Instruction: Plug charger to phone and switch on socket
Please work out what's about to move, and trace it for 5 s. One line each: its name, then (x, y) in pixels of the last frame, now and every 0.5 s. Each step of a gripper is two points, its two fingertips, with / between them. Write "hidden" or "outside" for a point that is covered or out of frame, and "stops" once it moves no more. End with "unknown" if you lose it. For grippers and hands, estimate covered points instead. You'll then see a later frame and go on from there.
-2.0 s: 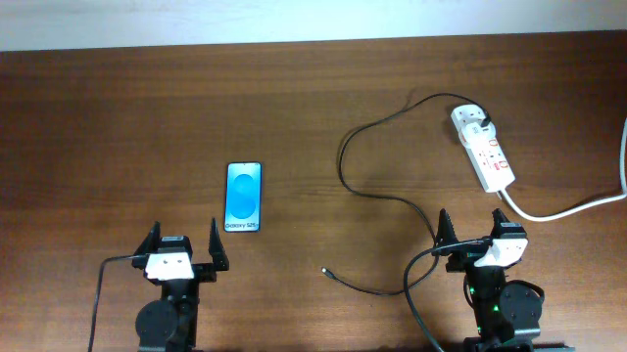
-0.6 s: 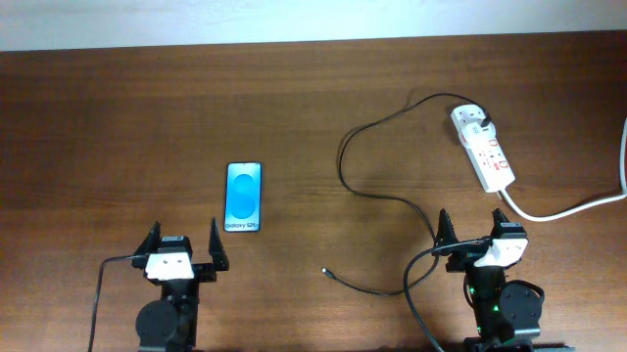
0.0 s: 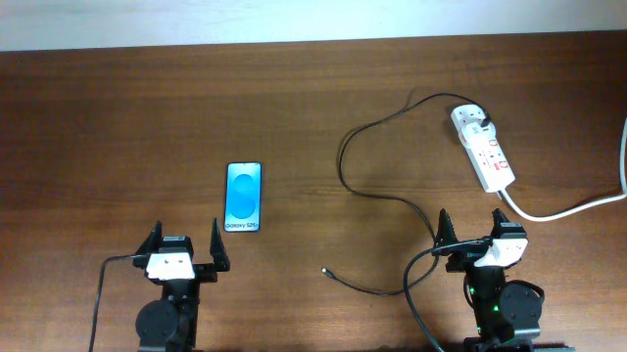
robot's left gripper: (161, 223)/(214, 220) (168, 227)/(221, 228) (162, 212)/(218, 215) (166, 197)/(222, 199) (170, 189)/(224, 191) (179, 172)/(232, 176) (183, 171)/(235, 174) (203, 183)/(250, 187) (212, 186)/(257, 190) (224, 196)/(267, 199) (228, 196)/(260, 196)

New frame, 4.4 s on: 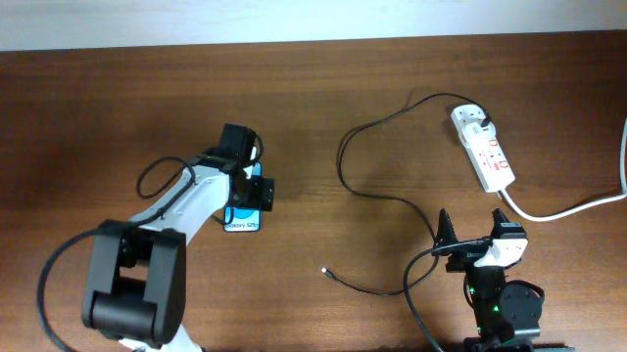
blue-screen Galaxy phone: (243, 197) (244, 199) (245, 201) (245, 202) (244, 192) (256, 195) (262, 200) (262, 207) (265, 203) (271, 200) (272, 201)
robot's left gripper: (223, 195)/(266, 198) (228, 195)/(261, 196) (228, 201)/(260, 201) (233, 200)/(265, 200) (225, 185)/(261, 184) (240, 198)/(274, 187) (249, 201)/(281, 187) (249, 210)/(280, 194) (254, 213)/(277, 182) (269, 216)/(288, 182) (269, 216)/(287, 182)
robot's right gripper: (443, 210)/(493, 210) (443, 210)/(493, 210) (443, 210)/(493, 210) (443, 210)/(493, 210) (443, 210)/(493, 210) (443, 210)/(493, 210) (443, 210)/(493, 210) (443, 211)/(493, 210) (440, 211)/(490, 210) (383, 264)/(404, 237) (380, 278)/(388, 259)

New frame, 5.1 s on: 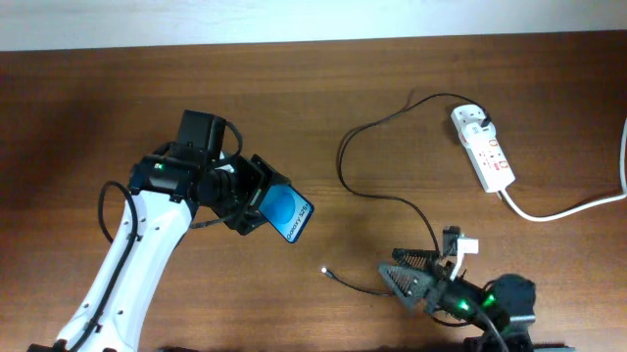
blue-screen Galaxy phone: (272, 201) (275, 202) (277, 202) (275, 201) (272, 201) (271, 201) (271, 203) (274, 206) (277, 207) (265, 214) (266, 207)
robot's left gripper: (269, 216)/(288, 183) (270, 216)/(289, 183) (275, 217)/(293, 183) (273, 217)/(291, 183) (267, 215)/(287, 182) (266, 215)/(285, 182) (264, 215)/(284, 182) (261, 220)/(287, 177) (181, 264)/(225, 241) (239, 271)/(245, 223) (260, 245)/(264, 209)
robot's right gripper: (381, 267)/(392, 252) (377, 244)/(388, 235) (371, 237)/(388, 239) (347, 228)/(376, 226) (276, 232)/(303, 220) (273, 208)/(289, 205) (280, 209)/(284, 209) (282, 212)/(282, 212) (289, 220)/(289, 221) (284, 214)/(284, 215) (282, 212)/(282, 212)

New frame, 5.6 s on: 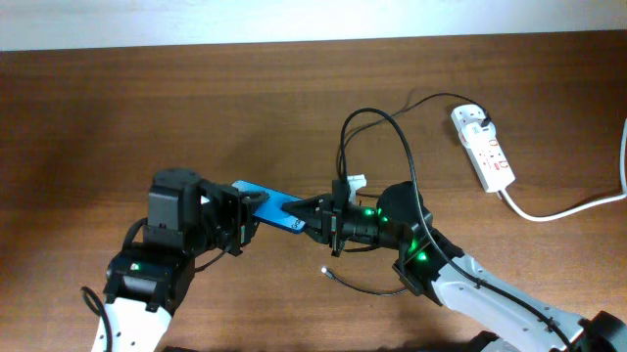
blue-screen Galaxy phone: (268, 206) (259, 210) (234, 241) (230, 248) (227, 252) (224, 250) (225, 235) (247, 213) (266, 205) stops
black charger cable connector: (329, 274) (329, 274) (329, 274) (329, 274) (329, 274) (329, 274) (320, 264) (304, 267) (297, 273) (295, 268) (294, 263)
robot's left gripper: (264, 203)/(264, 195) (259, 189)/(259, 188) (229, 230)/(230, 229) (228, 235)/(229, 234) (213, 243)/(214, 242) (219, 244)/(219, 243) (219, 236)/(219, 235) (248, 184)/(248, 184) (272, 192)/(272, 192) stops
robot's right gripper: (282, 211)/(282, 212) (282, 199)/(283, 213) (297, 233)/(328, 239) (327, 280)/(360, 272) (326, 282)/(345, 274) (328, 289)/(348, 275) (330, 282)/(330, 281) (306, 283)/(306, 282) (301, 296)/(301, 295) (301, 280)/(301, 280) (300, 276)/(300, 276)

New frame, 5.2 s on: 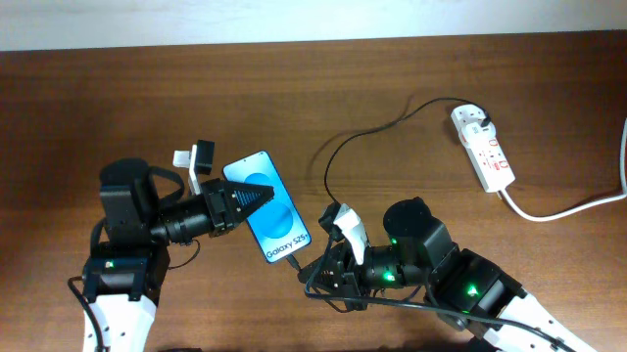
black charger cable connector: (293, 261) (298, 264) (315, 252) (304, 257) (299, 256) (299, 253) (298, 250) stops
robot's right gripper: (300, 276)/(300, 275) (310, 281)/(310, 281) (332, 266)/(332, 266) (309, 275)/(310, 274) (308, 269)/(309, 269) (308, 268)/(308, 267) (308, 266)/(308, 265) stops

